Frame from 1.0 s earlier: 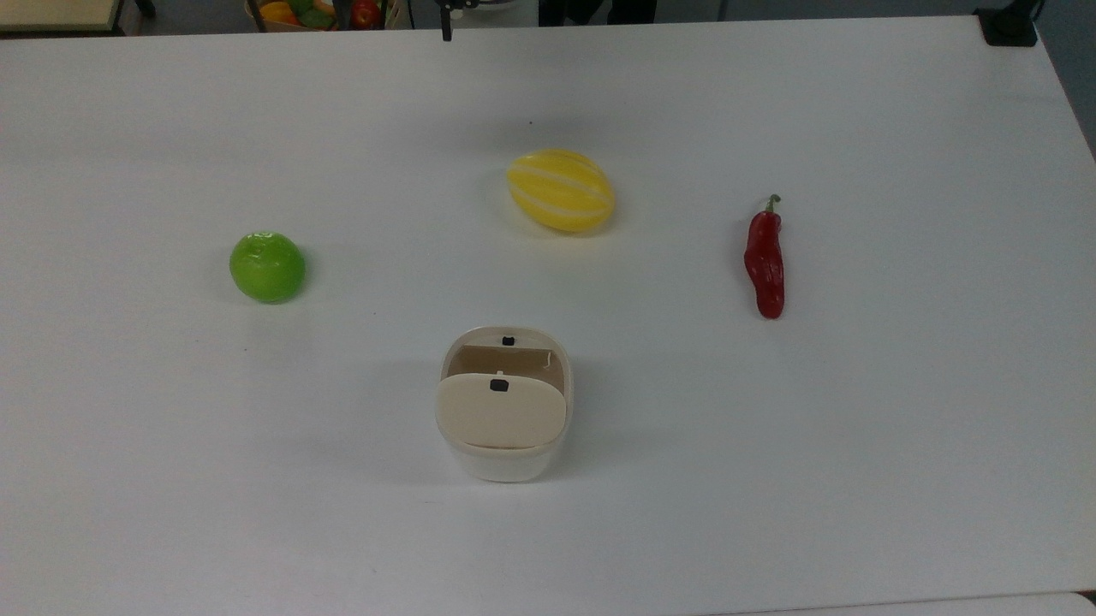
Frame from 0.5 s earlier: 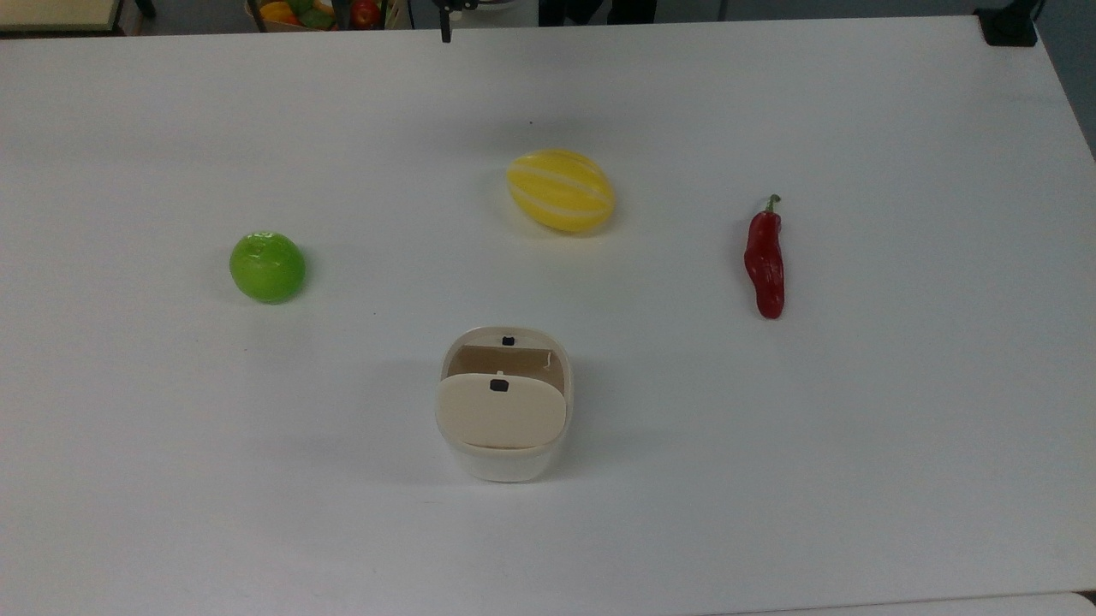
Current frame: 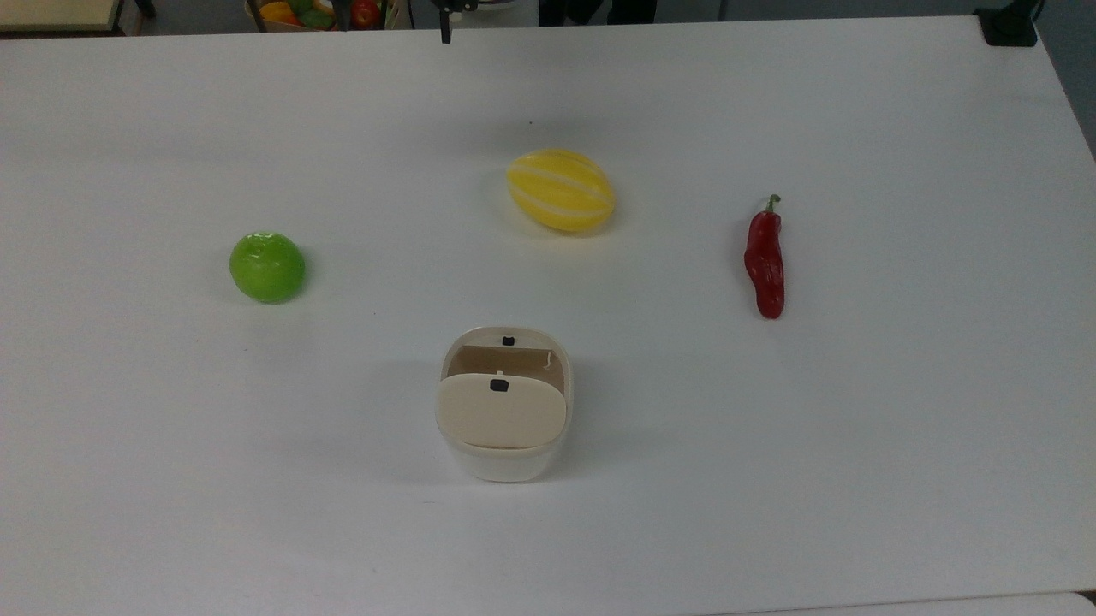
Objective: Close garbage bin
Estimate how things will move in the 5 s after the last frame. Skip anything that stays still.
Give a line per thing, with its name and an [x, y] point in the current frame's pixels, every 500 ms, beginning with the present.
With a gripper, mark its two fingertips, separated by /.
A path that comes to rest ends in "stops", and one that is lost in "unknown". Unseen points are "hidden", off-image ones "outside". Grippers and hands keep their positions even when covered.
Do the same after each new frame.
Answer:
gripper: [351, 30]/[443, 41] [371, 41]/[425, 47] [398, 46]/[399, 46] [396, 80]/[397, 80] [387, 150]/[389, 150] [405, 262]/[406, 262] [463, 349]/[464, 349] [471, 386]/[472, 386] [482, 400]/[483, 400] [482, 398]/[483, 397] [482, 364]/[483, 364]

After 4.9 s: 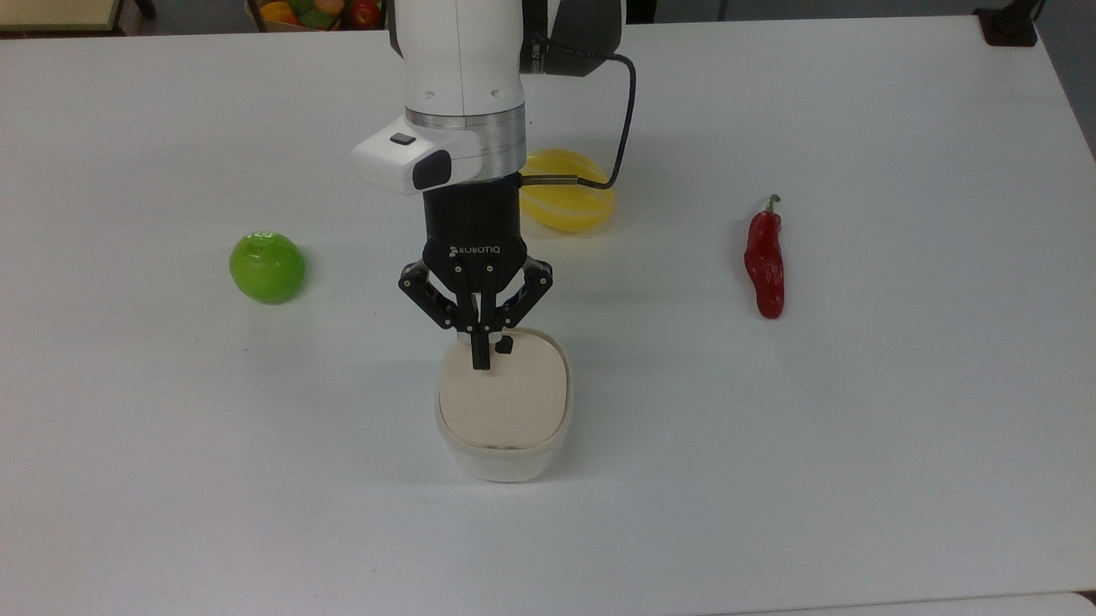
gripper: [481, 368]/[482, 368] [497, 354]/[498, 354] [510, 354]/[511, 354] [511, 358]/[512, 358] [512, 361]/[512, 361] [512, 361]/[513, 361] [512, 361]/[513, 361] [513, 357]/[514, 357] [499, 246]/[500, 246] [457, 73]/[458, 73] [417, 39]/[446, 42]

